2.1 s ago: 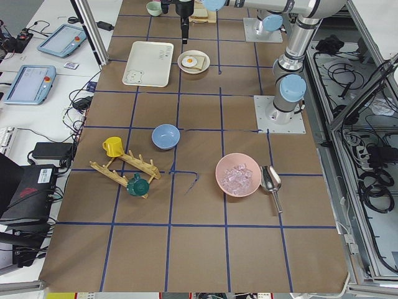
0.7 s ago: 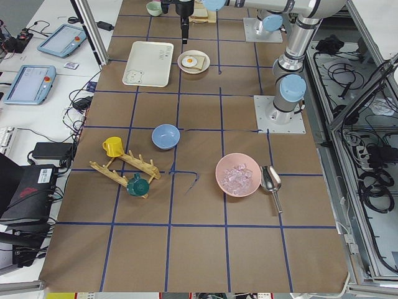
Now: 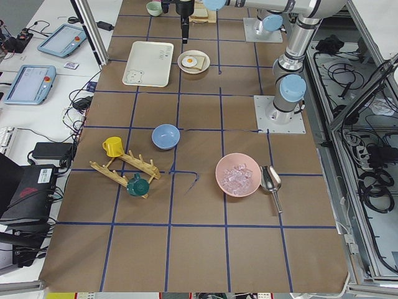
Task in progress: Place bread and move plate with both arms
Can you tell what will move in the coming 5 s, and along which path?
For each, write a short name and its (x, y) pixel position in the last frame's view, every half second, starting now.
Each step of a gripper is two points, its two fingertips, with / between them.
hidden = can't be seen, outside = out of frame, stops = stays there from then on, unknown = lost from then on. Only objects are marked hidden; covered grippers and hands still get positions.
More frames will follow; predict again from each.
robot's right gripper: outside outside outside outside outside outside (191, 2)/outside (190, 8)/(192, 1) (190, 14)/(192, 7) (191, 16)/(192, 11) (191, 17)/(193, 13)

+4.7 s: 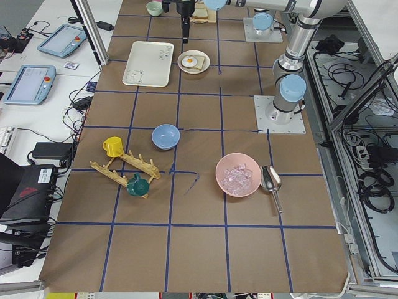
bread slice with brown crust: (198, 12) (198, 12) (198, 12) (199, 11) (199, 10) (200, 8) (199, 4) (198, 3) (197, 9) (197, 25) (197, 41)
robot's right gripper: (191, 17)/(193, 12) (191, 18)/(193, 13) (191, 18)/(192, 14) (191, 18)/(192, 15) (191, 16)/(192, 16) (193, 12)/(193, 12) (191, 4)/(191, 4) outside (185, 9)/(185, 9) (188, 31)/(188, 31) (191, 45)/(192, 45)

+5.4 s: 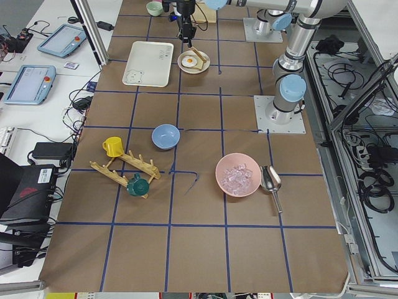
bread slice with brown crust: (198, 54) (195, 56) (192, 59) (192, 59) (192, 59) (192, 59) (192, 59) (192, 59) (192, 59) (186, 55) (179, 51)
round cream plate: (193, 62) (193, 62) (193, 62) (193, 62) (193, 62) (193, 62) (193, 62) (193, 62) (193, 62) (187, 58) (181, 55)
pale bread slice: (195, 62) (195, 62) (195, 62) (195, 62) (195, 62) (195, 62) (195, 62) (195, 62) (195, 62) (189, 59) (183, 55)
robot's left gripper: (186, 43)/(185, 31) (186, 43)/(185, 31) (186, 43)/(185, 31) (186, 44)/(185, 31) (186, 48)/(185, 36) (184, 63)/(182, 51) (185, 74)/(183, 62) (191, 76)/(188, 65) (194, 77)/(193, 69) (193, 74)/(193, 73) (186, 67)/(186, 66)
robot's right gripper: (191, 48)/(191, 48) (187, 50)/(188, 50) (180, 51)/(183, 49) (173, 43)/(183, 36) (183, 16)/(188, 7) (188, 4)/outside (190, 3)/outside (191, 1)/outside outside outside outside

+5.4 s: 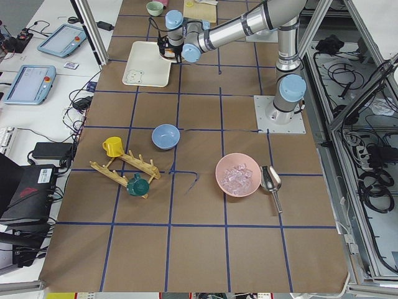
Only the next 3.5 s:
bread slice with brown crust: (173, 48) (156, 51) (151, 54) (149, 57) stops
round cream plate: (175, 52) (158, 54) (153, 57) (151, 60) stops
pale bread slice: (177, 52) (160, 55) (155, 58) (153, 60) stops
robot's left gripper: (176, 62)/(176, 61) (161, 66)/(161, 65) (154, 69)/(154, 69) (153, 72)/(152, 68) (161, 62)/(159, 48) (180, 46)/(178, 32) (188, 44)/(188, 31) (188, 44)/(189, 31)

